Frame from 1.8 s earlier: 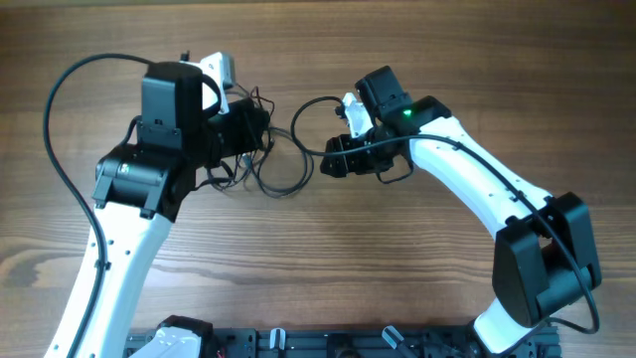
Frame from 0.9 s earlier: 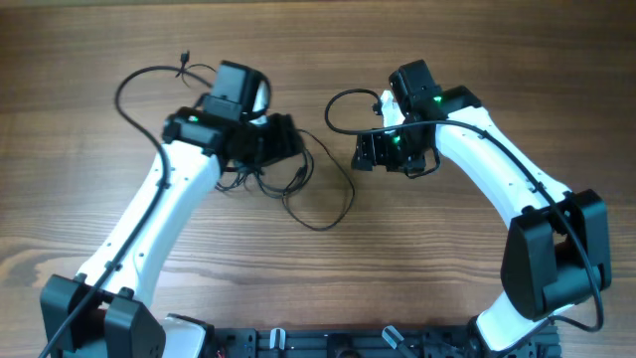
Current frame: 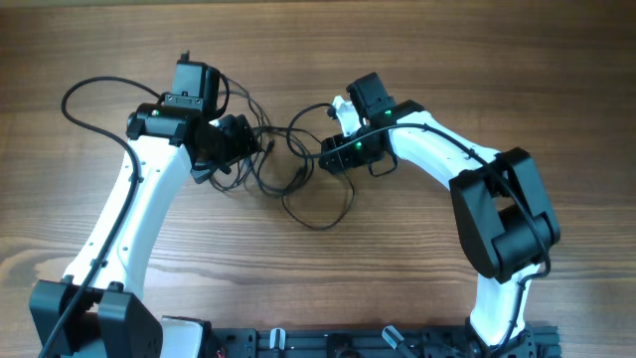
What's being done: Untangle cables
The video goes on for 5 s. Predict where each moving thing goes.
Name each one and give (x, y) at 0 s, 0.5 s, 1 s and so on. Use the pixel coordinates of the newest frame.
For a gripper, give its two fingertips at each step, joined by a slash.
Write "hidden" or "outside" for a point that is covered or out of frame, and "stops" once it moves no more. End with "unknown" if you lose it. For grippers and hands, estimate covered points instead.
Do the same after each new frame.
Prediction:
thin black cable with silver plugs: (303, 179) (303, 179) (298, 181) (330, 129) (358, 99) (376, 104) (379, 106) (382, 107) (382, 108) (400, 113) (484, 138)
long thin black USB cable: (246, 139) (246, 139) (248, 137) (253, 134) (257, 131) (259, 129) (260, 130) (260, 131) (261, 132) (261, 134) (261, 140)
robot's left gripper: (218, 164)/(253, 145) (218, 164)/(253, 144) (218, 164)/(253, 144) (217, 166)/(252, 147) (217, 168)/(252, 149) (241, 161)/(289, 150) (274, 165)/(318, 165) (275, 158)/(297, 159) (275, 157)/(289, 157) (252, 159)/(252, 159) (208, 163)/(208, 163)
robot's right gripper: (321, 165)/(346, 158) (326, 165)/(342, 161) (344, 189)/(345, 189) (402, 84)/(402, 84) (432, 58)/(433, 58) (450, 61)/(450, 61) (450, 64)/(451, 64) (450, 66)/(451, 66) (451, 68)/(451, 68) (470, 74)/(470, 74) (585, 115)/(586, 115)

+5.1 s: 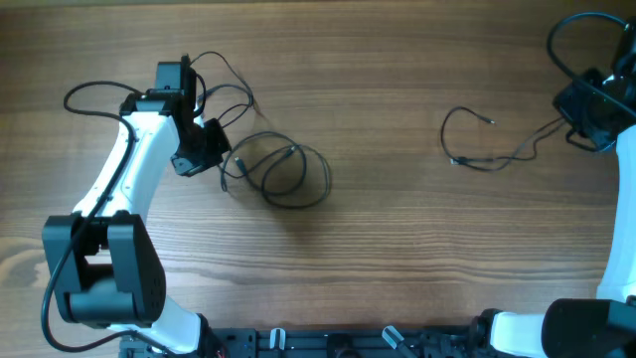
thin black cable with silver plugs: (501, 143) (497, 131) (559, 141) (558, 163) (566, 186) stops
long thin black USB cable: (260, 141) (263, 143) (264, 144) (264, 144) (278, 146) (332, 154) (335, 155) (335, 155) (335, 155) (346, 156) (364, 156)
thick black cable: (258, 152) (261, 154) (262, 155) (262, 155) (272, 156) (312, 160) stops
robot's left gripper: (220, 161)/(220, 161) (254, 163)/(255, 163) (256, 179)/(258, 178) (256, 179)/(258, 178) (265, 174)/(265, 174) (313, 173)/(330, 170) (201, 182)/(225, 167) (190, 187)/(218, 165) (193, 187)/(217, 168) (280, 175)/(298, 168) (316, 181)/(353, 176)
robot's right gripper: (574, 112)/(575, 113) (582, 95)/(582, 96) outside (614, 122)/outside (553, 114)/(587, 148) (469, 109)/(506, 128) (360, 148)/(399, 140) (289, 190)/(320, 175) (308, 188)/(308, 188) (354, 105)/(354, 105) (388, 98)/(388, 98)

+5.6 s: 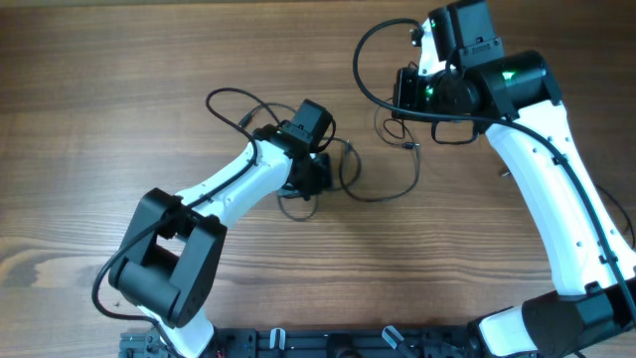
long thin black USB cable: (386, 157) (442, 163) (469, 176) (477, 205) (477, 205) (477, 205) (476, 205) (475, 205) (469, 155) (542, 150) (564, 154)
thick black cable: (308, 164) (282, 163) (282, 163) (282, 163) (282, 163) (282, 163) (282, 163) (282, 163) (288, 160) stops
robot's left gripper: (319, 186)/(319, 186) (237, 189)/(237, 188) stops
robot's right gripper: (397, 102)/(397, 102) (603, 126)/(604, 126) (626, 133)/(627, 134) (569, 106)/(603, 135) (460, 146)/(490, 160) (450, 164)/(475, 183) (453, 160)/(469, 174) (457, 170)/(458, 171) (496, 83)/(497, 84) (622, 65)/(623, 65) outside

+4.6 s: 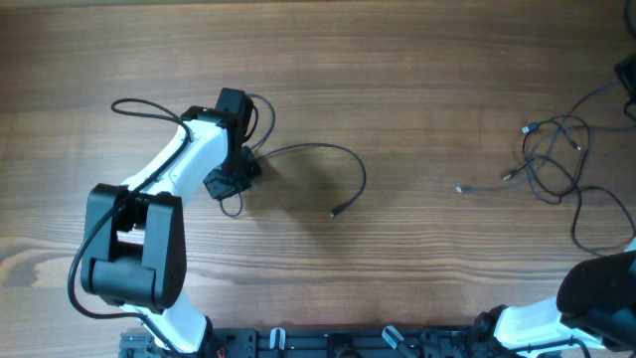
long thin black USB cable: (556, 149) (566, 155) (583, 144) (558, 140) stops
thick black cable: (287, 162) (287, 162) (287, 162) (287, 162) (308, 162) (307, 164) (305, 162) (305, 162) (306, 163) (419, 108) hidden
robot's left gripper: (238, 191)/(239, 191) (238, 191)/(239, 191) (238, 192)/(239, 192) (239, 193)/(240, 192) (314, 178)/(315, 177) (287, 178)/(308, 174) (195, 183)/(233, 160) (174, 191)/(214, 165) stops
robot's right gripper: (630, 71)/(630, 71) outside outside (584, 71)/(610, 111) (476, 80)/(514, 105) (387, 101)/(429, 111) (316, 145)/(359, 140) (294, 175)/(320, 169) (312, 198)/(312, 197) (477, 60)/(478, 60) outside

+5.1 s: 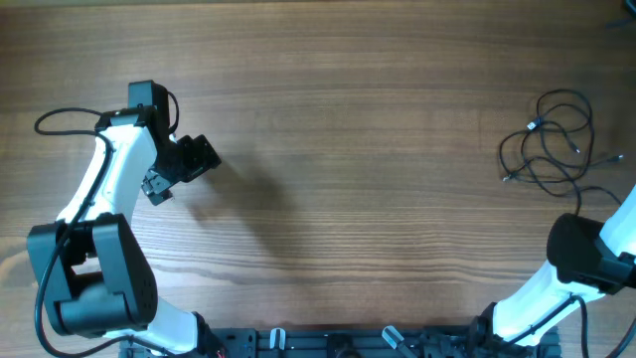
thick black cable: hidden hidden (594, 72) (556, 111) (550, 109) (550, 109) (550, 109) (550, 109) (550, 109) (550, 109) (554, 117)
robot's left gripper: (174, 193)/(214, 168) (174, 194)/(214, 168) (174, 196)/(214, 170) (174, 197)/(214, 171) (174, 197)/(214, 171) (191, 179)/(230, 153) (214, 177)/(255, 156) (215, 181)/(256, 161) stops
robot's right gripper: outside outside (623, 37)/(623, 37) (608, 101)/(632, 122) (582, 105)/(620, 140) (516, 91)/(557, 119) (492, 119)/(515, 131) (517, 133)/(518, 134) (512, 75)/(543, 90) (497, 108)/(513, 115) (526, 138)/(526, 138)

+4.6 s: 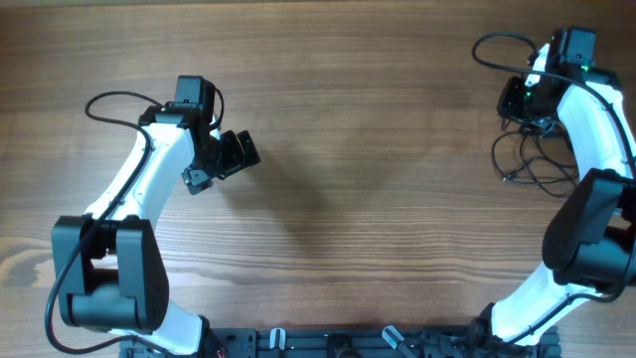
long thin black USB cable: (553, 142) (558, 149) (562, 158) stops
thick black cable: (550, 109) (555, 119) (572, 121) (562, 120) (556, 120) stops
robot's left gripper: (215, 182)/(256, 162) (215, 182)/(256, 162) (214, 186)/(256, 165) (214, 187)/(256, 167) (214, 187)/(256, 167) (214, 186)/(256, 166) (213, 166)/(259, 153) (188, 188)/(237, 172) (173, 198)/(223, 178) (175, 199)/(224, 179) (180, 201)/(228, 182)
robot's right gripper: (502, 110)/(509, 113) (552, 156)/(552, 156) (634, 111)/(634, 112) (529, 116)/(552, 124) (561, 106)/(581, 115) (577, 73)/(614, 111) (445, 98)/(495, 103) (434, 133)/(485, 135) (455, 178)/(511, 177) (449, 174)/(503, 175) (431, 177)/(479, 181)

